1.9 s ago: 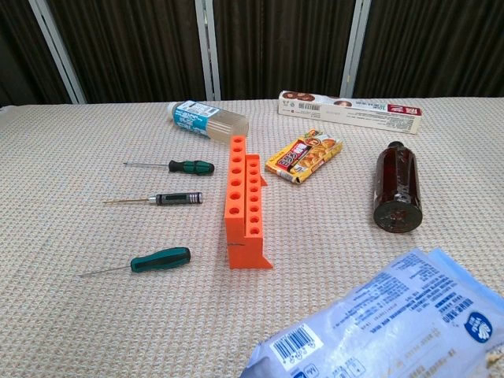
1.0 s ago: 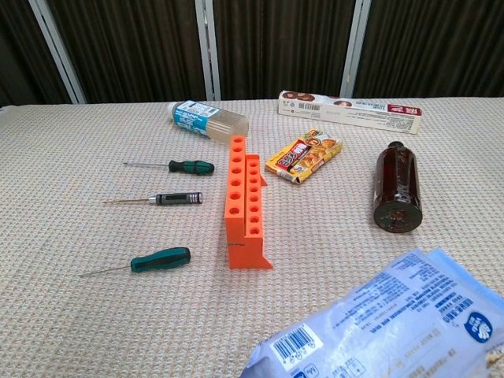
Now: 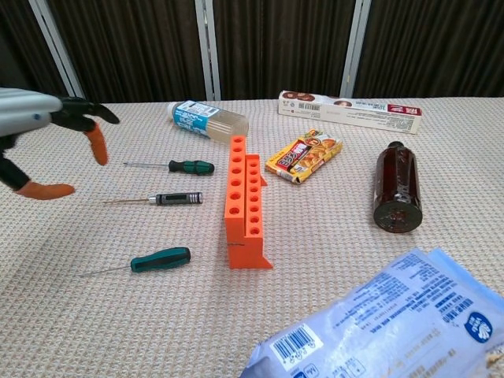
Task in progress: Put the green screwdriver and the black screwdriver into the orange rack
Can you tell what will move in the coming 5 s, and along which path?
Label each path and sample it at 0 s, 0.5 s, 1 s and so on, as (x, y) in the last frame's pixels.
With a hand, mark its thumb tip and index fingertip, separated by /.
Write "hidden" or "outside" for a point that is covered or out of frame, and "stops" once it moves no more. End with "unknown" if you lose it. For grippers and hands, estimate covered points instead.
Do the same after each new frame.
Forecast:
green screwdriver with thick handle: (145, 263) (145, 263) (145, 263) (145, 263) (145, 263) (145, 264) (144, 256) (154, 210) (189, 151) (211, 131) (215, 139)
robot hand: (73, 189)/(103, 163) (170, 246)/(191, 222) (175, 259)/(193, 232) (176, 264)/(192, 238) (180, 263)/(193, 243) (179, 267)/(191, 250) (178, 258)/(187, 244) (168, 190)/(176, 176) (176, 115)/(186, 101) (195, 90)/(205, 76) (203, 99)/(213, 86)

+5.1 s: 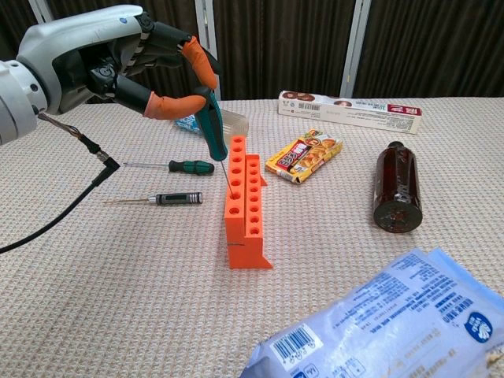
green screwdriver with thick handle: (216, 141) (229, 164) (232, 180) (230, 170) (228, 172) (231, 173) (242, 177) (255, 180) stops
robot hand: (204, 101)/(213, 87) (224, 128)/(232, 115) (228, 147)/(235, 135) (216, 134)/(236, 70) (176, 112)/(197, 65) (218, 107)/(246, 83) (233, 106)/(268, 95) (237, 118)/(272, 107) (241, 124)/(275, 110) (282, 141)/(314, 127) (294, 161)/(318, 135)

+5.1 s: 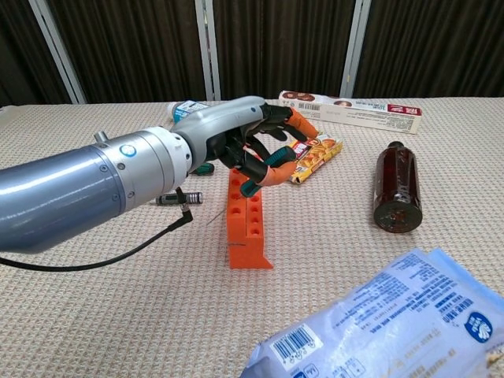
green screwdriver with thick handle: (256, 181) (256, 182) (254, 181) (251, 178) (246, 173) (240, 175) (238, 181) (235, 185) (233, 188) stops
robot hand: (295, 165)/(317, 136) (300, 174)/(323, 152) (295, 159)/(322, 168) (286, 145)/(313, 163) (275, 138)/(305, 155) (261, 134)/(296, 146) (253, 139)/(288, 149) (253, 146)/(287, 143) (243, 122)/(263, 68) (157, 91)/(183, 73) (149, 138)/(165, 126)

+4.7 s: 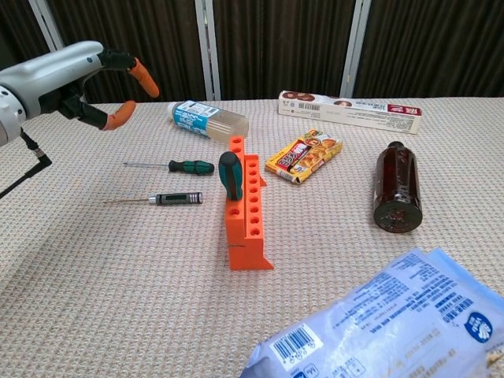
black screwdriver with silver rings: (163, 199) (163, 199) (163, 199) (163, 199) (163, 200) (166, 193) (179, 145) (205, 97) (232, 76) (237, 85) (234, 101)
robot hand: (133, 102)/(157, 95) (160, 162)/(170, 146) (177, 182)/(186, 168) (189, 198)/(197, 183) (192, 206)/(200, 191) (195, 198)/(200, 185) (196, 131)/(198, 117) (211, 65)/(210, 52) (232, 35)/(231, 23) (237, 46)/(236, 34) (234, 65)/(233, 53)

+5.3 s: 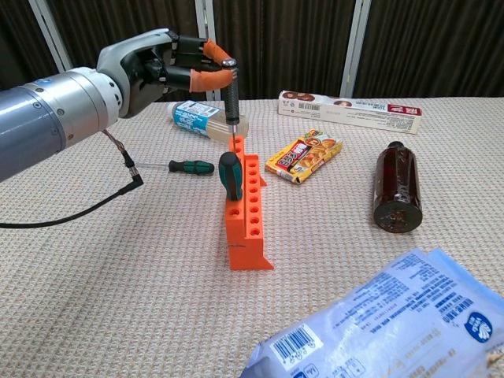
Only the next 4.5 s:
black screwdriver with silver rings: (232, 111) (234, 132) (232, 147) (232, 147) (231, 147) (230, 149) (233, 152) stops
robot hand: (232, 76)/(231, 64) (233, 99)/(232, 87) (231, 116)/(230, 103) (232, 115)/(231, 103) (231, 114)/(231, 102) (231, 117)/(229, 105) (232, 123)/(228, 110) (229, 127)/(226, 101) (200, 117)/(205, 67) outside

